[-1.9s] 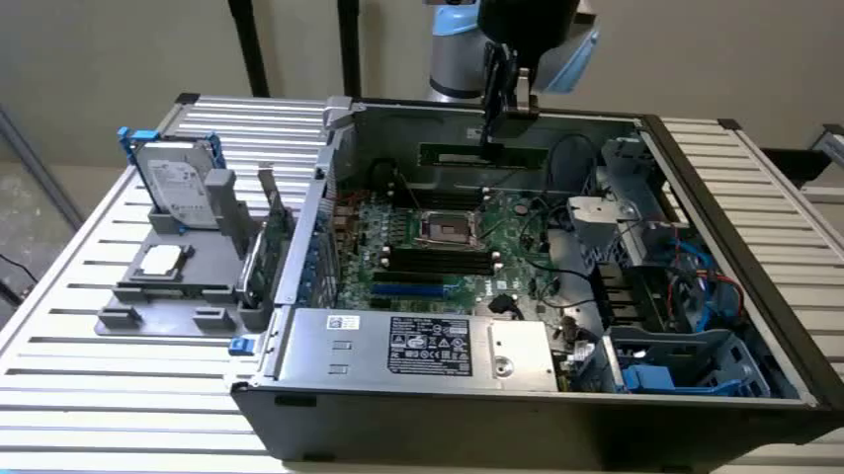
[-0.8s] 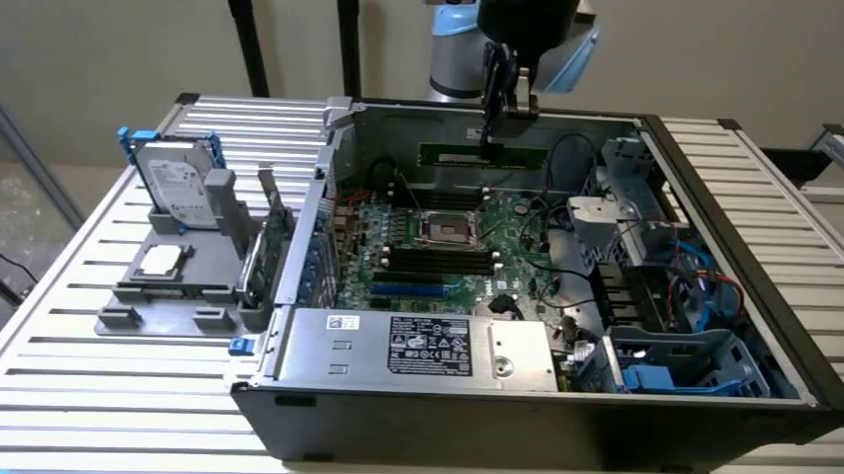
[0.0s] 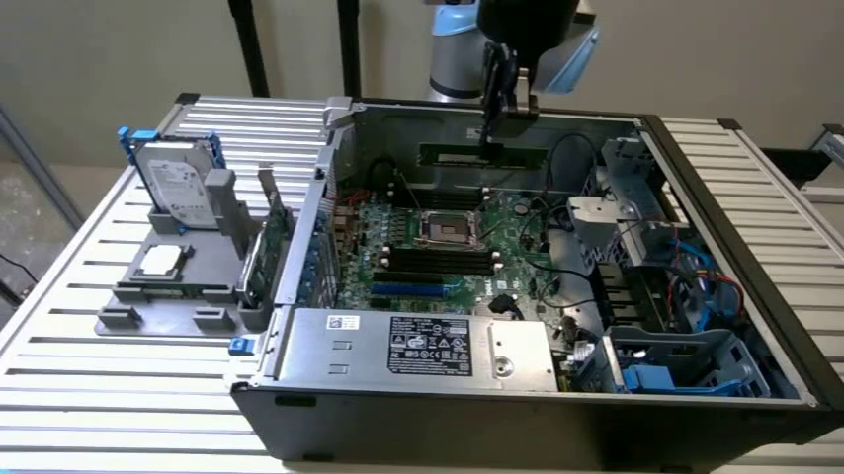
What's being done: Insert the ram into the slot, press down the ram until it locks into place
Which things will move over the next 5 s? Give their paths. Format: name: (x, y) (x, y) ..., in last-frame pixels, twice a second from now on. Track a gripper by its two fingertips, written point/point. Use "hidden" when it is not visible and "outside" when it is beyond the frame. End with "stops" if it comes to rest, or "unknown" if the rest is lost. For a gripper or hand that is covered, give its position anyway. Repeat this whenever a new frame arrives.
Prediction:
green RAM stick: (483, 157) (475, 161) (467, 168) (463, 175) (462, 180) (459, 185) (456, 190) (455, 194) (454, 200) (452, 205) (451, 211)
gripper: (487, 154)/(488, 155) (481, 159)/(481, 161) (472, 165)/(472, 167) (470, 172)/(470, 174) (468, 179)/(468, 181) (466, 184)/(466, 186) (463, 188)/(464, 190) (461, 193)/(462, 195) (459, 198)/(460, 200) (458, 204)/(459, 206) (457, 211)/(457, 213)

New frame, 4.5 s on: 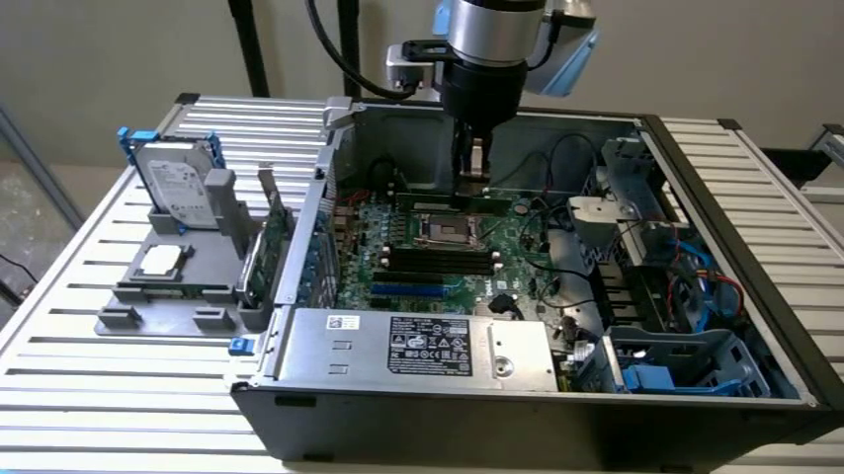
green RAM stick: (452, 205) (451, 211) (449, 217) (448, 223) (446, 229) (445, 235) (444, 239) (443, 244) stops
gripper: (458, 204)/(459, 206) (457, 211)/(457, 213) (453, 216)/(453, 218) (451, 222)/(451, 224) (450, 228)/(450, 230) (449, 234)/(449, 236) (449, 240)/(449, 242) (449, 245)/(449, 246) stops

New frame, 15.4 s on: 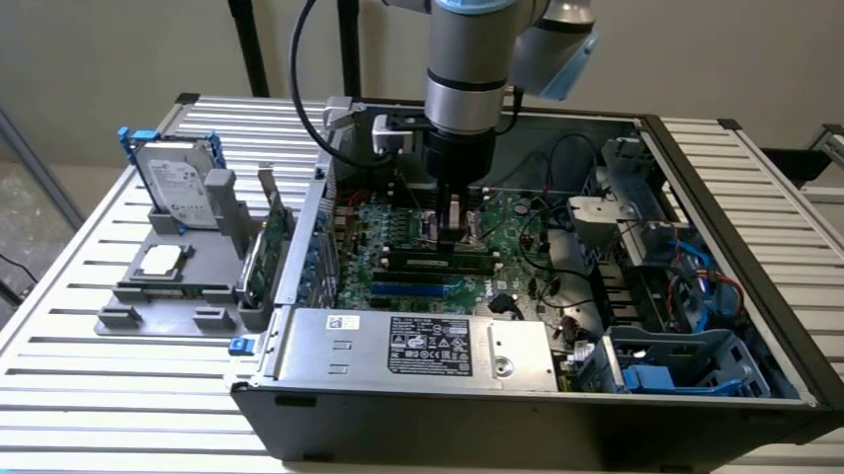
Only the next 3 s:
gripper: (444, 252)/(444, 253) (444, 254)/(444, 254) (443, 257)/(443, 258) (444, 254)/(444, 254) (446, 242)/(446, 243) (448, 235)/(448, 235) (448, 235)/(448, 235)

